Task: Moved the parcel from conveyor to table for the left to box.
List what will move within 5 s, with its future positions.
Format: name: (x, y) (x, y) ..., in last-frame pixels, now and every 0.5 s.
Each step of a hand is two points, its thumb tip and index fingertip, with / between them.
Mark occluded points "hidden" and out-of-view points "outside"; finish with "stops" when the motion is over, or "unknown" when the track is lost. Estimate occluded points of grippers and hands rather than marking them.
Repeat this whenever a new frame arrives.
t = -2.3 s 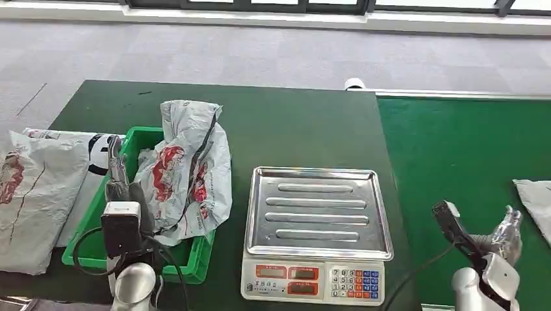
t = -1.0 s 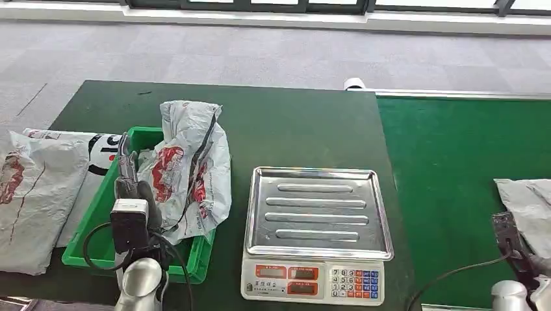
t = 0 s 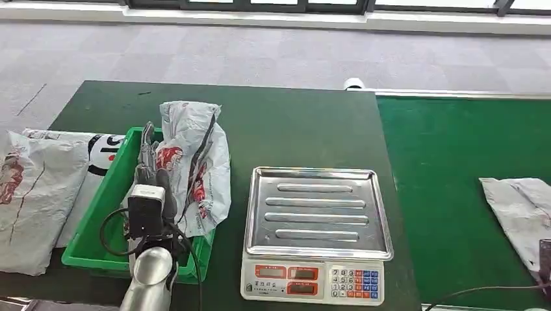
grey plastic mailer parcel with red print: (526, 226) (521, 227) (515, 229) (507, 226) (494, 217) (480, 210) (461, 207) (457, 195) (464, 177) (403, 169) (338, 168)
left robot hand: (162, 170)/(147, 128) (164, 169)/(151, 128) (167, 169)/(154, 129) (170, 167)/(159, 129) (176, 164)/(166, 128) (181, 161)/(172, 127) (183, 160)/(173, 127) (183, 162)/(172, 127) (183, 167)/(170, 129) (178, 170)/(165, 132) (178, 172)/(164, 134)
right robot hand: outside outside outside outside outside (507, 257)/(528, 258) (492, 253)/(510, 252) (502, 242)/(519, 232) (530, 227)/(546, 202) (468, 185)/(479, 161) (394, 171)/(406, 155)

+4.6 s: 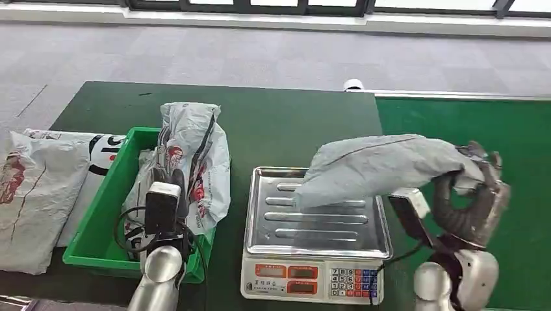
grey plastic mailer parcel with red print: (387, 168) (325, 168) (302, 168) (281, 179) (271, 189) (263, 198) (262, 202) (264, 205) (266, 207) (266, 211) (266, 213)
left robot hand: (177, 170)/(164, 132) (178, 173)/(164, 135) (176, 172)/(164, 135) (173, 171)/(159, 131) (174, 169)/(164, 126) (186, 167)/(177, 122) (190, 166)/(181, 120) (191, 166)/(183, 119) (192, 166)/(184, 119) (267, 186)/(284, 146) (298, 200)/(326, 163)
right robot hand: (451, 175)/(461, 152) (380, 170)/(393, 155) (358, 177)/(368, 168) (319, 205)/(330, 188) (299, 223)/(310, 203) (273, 249)/(280, 211) (267, 259)/(274, 209) (266, 266)/(274, 204) (266, 272)/(275, 199) (276, 256)/(288, 194) (321, 251)/(353, 190)

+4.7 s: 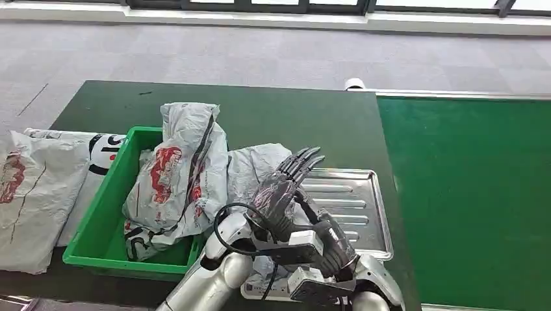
grey plastic mailer parcel with red print: (266, 212) (266, 213) (265, 215) (264, 215) (263, 215) (261, 215) (261, 216) (262, 220) (266, 226) stops
left robot hand: (297, 194)/(324, 157) (299, 203)/(328, 167) (301, 212)/(331, 177) (295, 215)/(320, 181) (292, 205)/(304, 168) (284, 194)/(279, 152) (277, 193)/(257, 145) (279, 204)/(262, 157) (283, 213)/(272, 165) (288, 215)/(283, 164) (295, 219)/(288, 165)
right robot hand: (280, 249)/(294, 192) (348, 253)/(393, 189) (416, 256)/(493, 186) (432, 256)/(529, 180) (430, 254)/(532, 177) (423, 252)/(526, 174) (415, 248)/(513, 171) (412, 245)/(505, 168) (411, 245)/(501, 169) (410, 248)/(499, 171) (409, 248)/(495, 170)

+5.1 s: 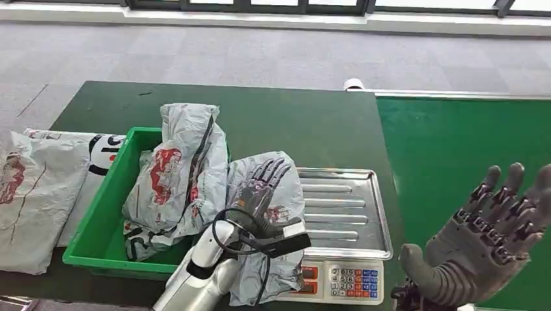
grey plastic mailer parcel with red print: (265, 226) (265, 225) (264, 224) (263, 224) (261, 228) (257, 227) (234, 203) (206, 178) (179, 154) (145, 125) (151, 155)
left robot hand: (297, 220)/(289, 166) (296, 221)/(296, 170) (294, 221)/(304, 175) (290, 217)/(299, 179) (288, 209)/(286, 191) (283, 195)/(274, 186) (250, 161)/(231, 159) (215, 136)/(195, 135) (182, 115)/(164, 112) (149, 77)/(130, 81) (176, 128)/(161, 118)
right robot hand: (409, 248)/(494, 169) (404, 237)/(486, 153) (400, 225)/(477, 137) (395, 220)/(468, 131) (395, 223)/(467, 136) (397, 233)/(471, 150) (401, 240)/(480, 159) (403, 244)/(484, 166) (405, 248)/(488, 173) (390, 223)/(464, 136) (387, 219)/(455, 131)

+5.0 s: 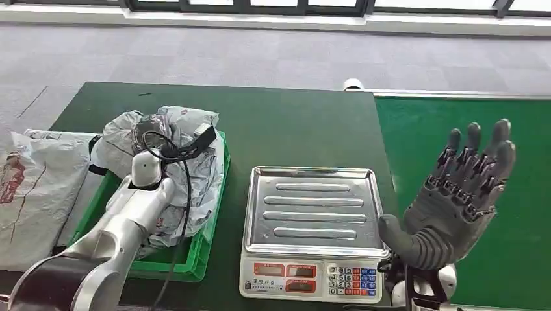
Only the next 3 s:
left robot hand: (176, 128)/(161, 118) (159, 135)/(138, 115) (145, 143)/(123, 114) (146, 159)/(141, 119) (148, 174)/(160, 123) (142, 186)/(149, 113) (145, 219)/(153, 123)
right robot hand: (387, 219)/(455, 131) (383, 222)/(452, 140) (379, 220)/(442, 142) (376, 201)/(407, 124) (374, 182)/(372, 107) (352, 131)/(356, 96) (343, 121)/(356, 101)

